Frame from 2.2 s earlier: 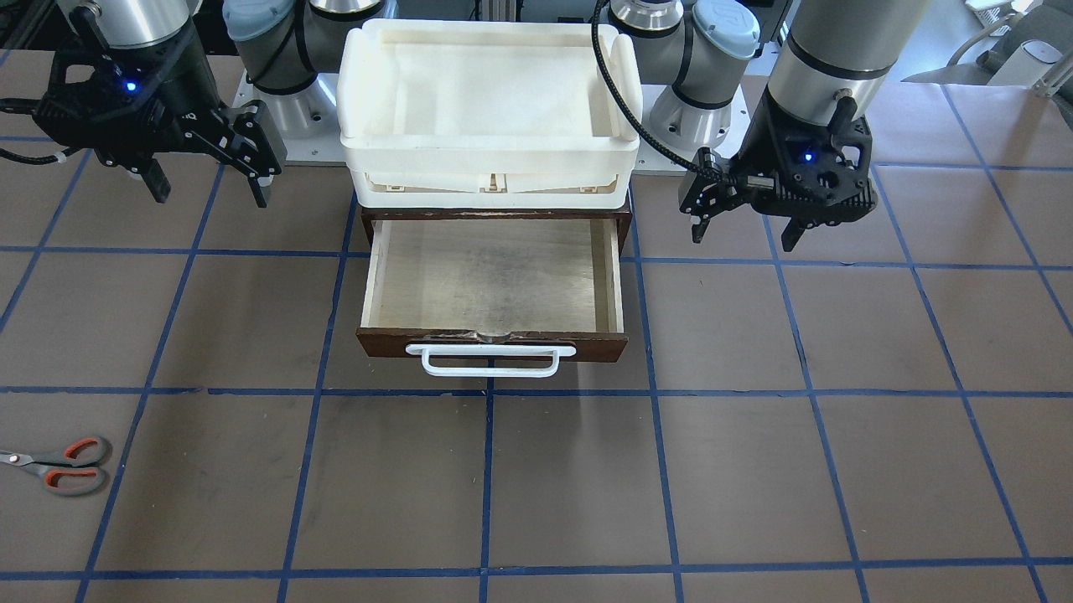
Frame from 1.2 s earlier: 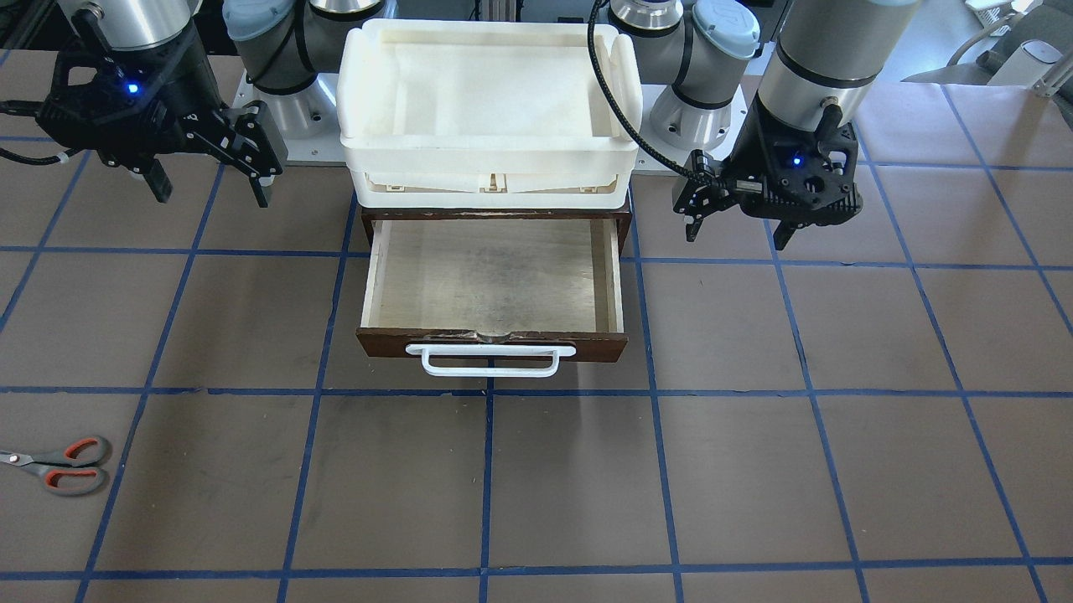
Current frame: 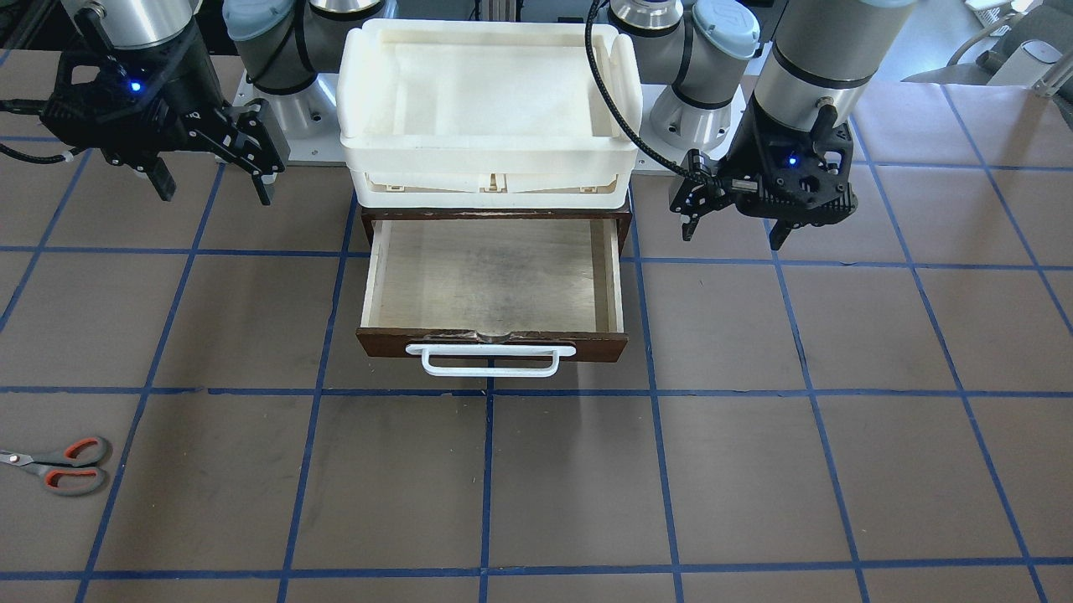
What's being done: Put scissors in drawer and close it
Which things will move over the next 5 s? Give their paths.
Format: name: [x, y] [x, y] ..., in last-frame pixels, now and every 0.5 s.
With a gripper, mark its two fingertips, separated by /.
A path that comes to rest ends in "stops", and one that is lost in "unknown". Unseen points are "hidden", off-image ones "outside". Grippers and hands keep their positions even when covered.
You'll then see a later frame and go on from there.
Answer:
robot's right gripper: [264, 191]/[172, 186] [262, 187]/[170, 181] [262, 186]/[170, 181] [262, 186]/[169, 180] [264, 185]/[172, 179] [263, 186]/[171, 180] [251, 182]/[158, 174] [246, 174]/[154, 164] [257, 167]/[168, 162] [208, 187]/[122, 207] [103, 250]/[34, 301]

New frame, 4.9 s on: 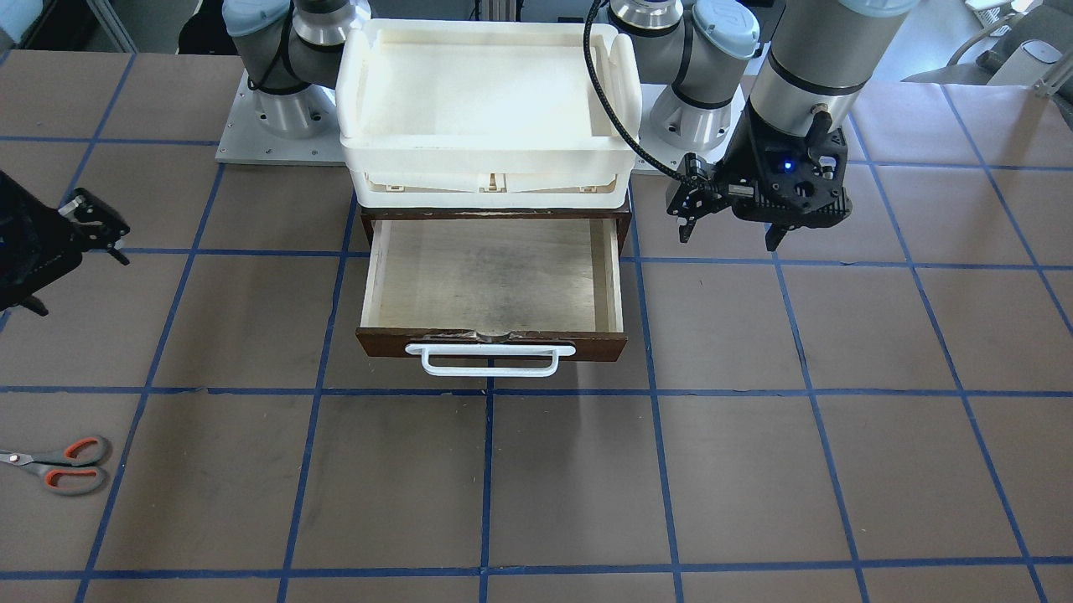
orange and grey scissors: [37, 462] [37, 462] [37, 462] [37, 462] [37, 462] [40, 457] [42, 453] [38, 445] [25, 433] [87, 399] [218, 346]
robot's right gripper: [119, 238]/[47, 284] [49, 307]/outside [37, 336]/[7, 399] [40, 365]/[21, 426] [45, 376]/[28, 432] [39, 391]/[23, 442] [35, 398]/[22, 437] [32, 407]/[25, 427] [16, 403]/[9, 424] [37, 371]/[33, 393] [176, 332]/[178, 354]

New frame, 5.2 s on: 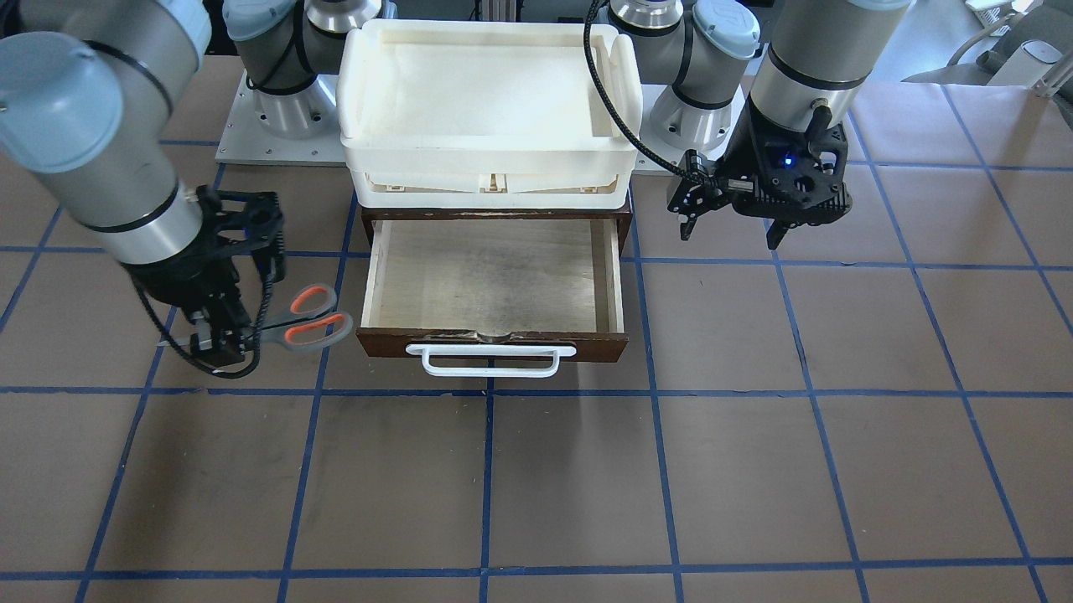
orange and grey scissors: [270, 325] [373, 297] [477, 270] [500, 277] [505, 293] [508, 303] stops
robot's right gripper: [237, 312]/[240, 334] [380, 263]/[381, 284] [454, 240]/[455, 260] [477, 239]/[478, 259] [477, 219]/[477, 262] [454, 175]/[413, 228] [406, 150]/[326, 178] [369, 161]/[278, 174] [305, 186]/[209, 190] [297, 190]/[201, 192] [295, 190]/[199, 188]

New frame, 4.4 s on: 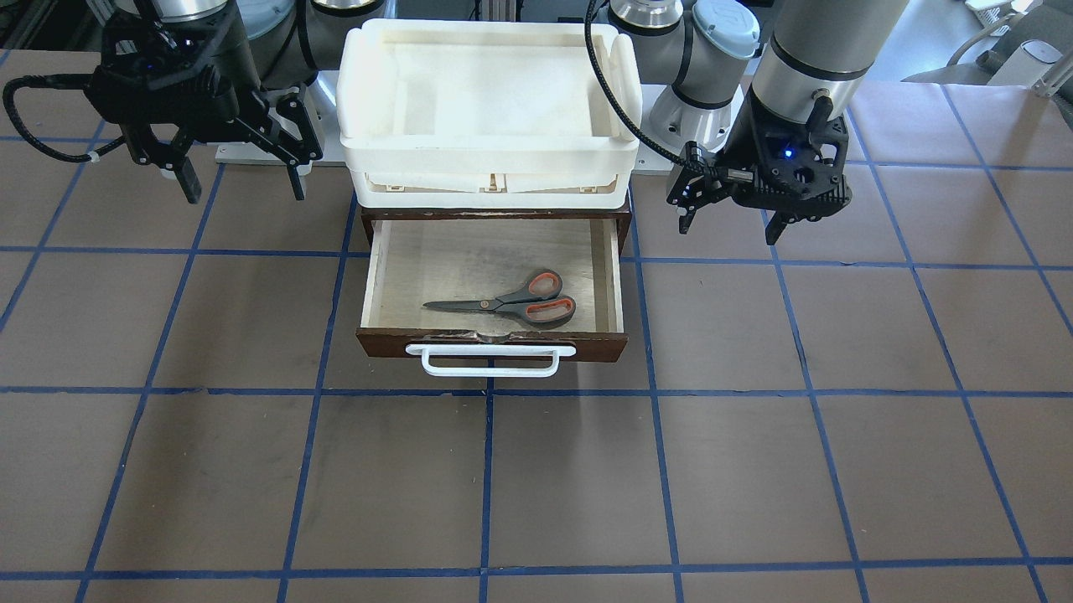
robot's left gripper: [764, 240]/[685, 231] [764, 241]/[685, 232] [763, 247]/[685, 238] [751, 258]/[673, 250] [710, 296]/[632, 288] [709, 278]/[629, 268] [716, 266]/[638, 257] [708, 285]/[630, 275] [674, 367]/[594, 357] [666, 438]/[583, 431] [632, 459]/[552, 452]

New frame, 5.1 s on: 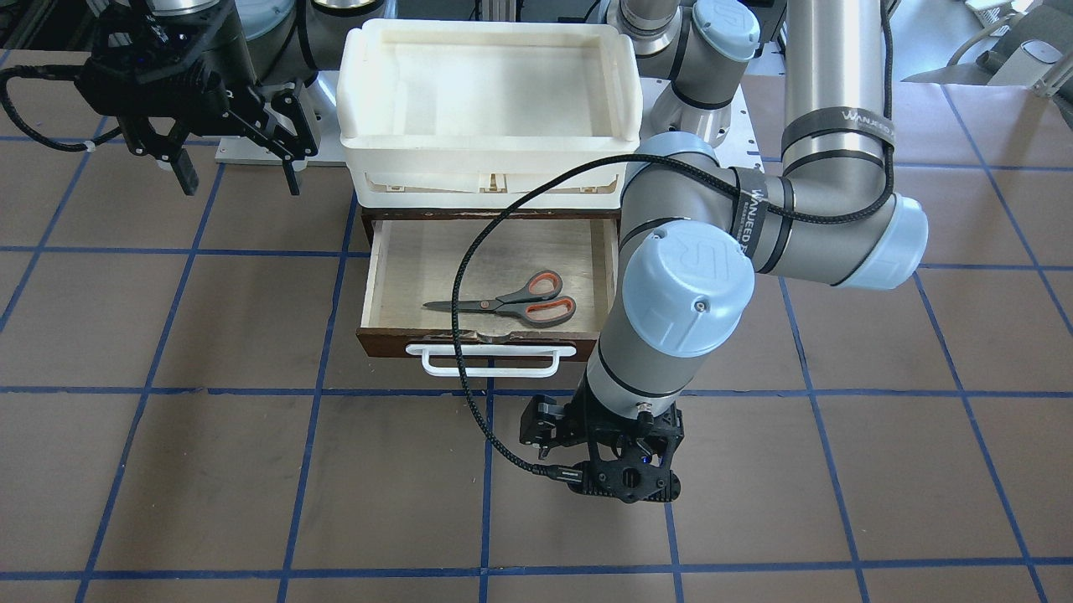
orange and grey scissors: [508, 303] [508, 303] [508, 303] [508, 301] [509, 298] [510, 292] [511, 283] [512, 271] [513, 255] hidden hidden
wooden drawer with white handle: [491, 291] [491, 291] [491, 291] [492, 290] [493, 287] [493, 282] [494, 274] [495, 264] [496, 250] [496, 237] [496, 227]
robot's left gripper: [628, 459]/[550, 452] [598, 456]/[527, 452] [581, 419]/[514, 415] [577, 398]/[511, 396] [587, 384]/[522, 382] [587, 376]/[521, 374] [587, 362]/[521, 360] [583, 345]/[518, 343] [584, 329]/[519, 327] [588, 303]/[524, 301] [592, 278]/[529, 277]

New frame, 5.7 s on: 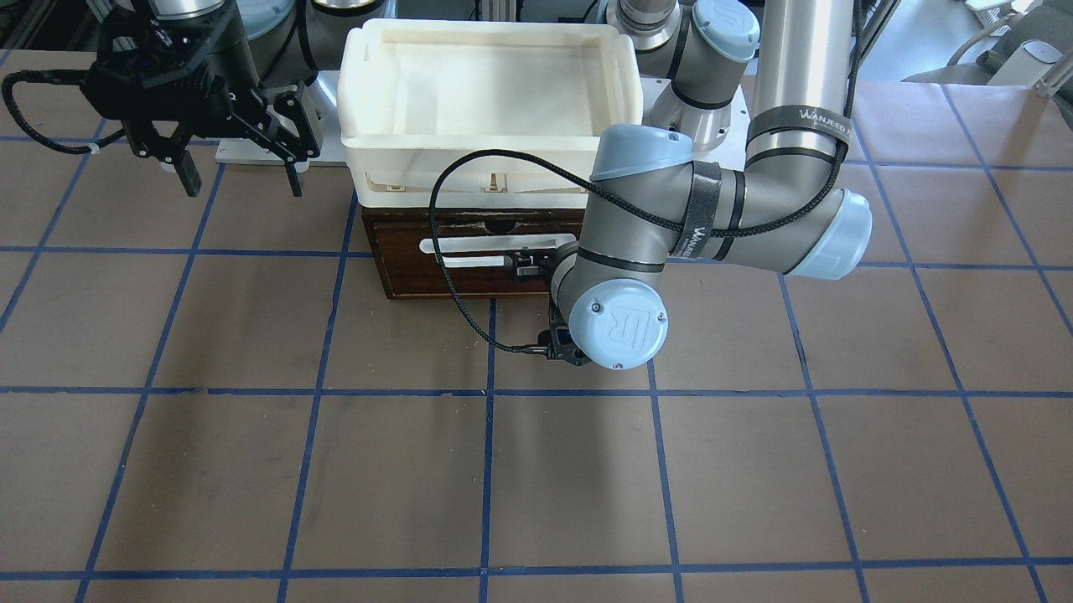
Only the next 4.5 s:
robot's left gripper: [592, 254]/[529, 254] [594, 241]/[532, 242] [596, 233]/[533, 234] [596, 230]/[534, 232] [598, 227]/[535, 228] [597, 244]/[534, 245] [623, 271]/[557, 273] [672, 292]/[600, 294] [712, 277]/[632, 277] [736, 254]/[655, 257]

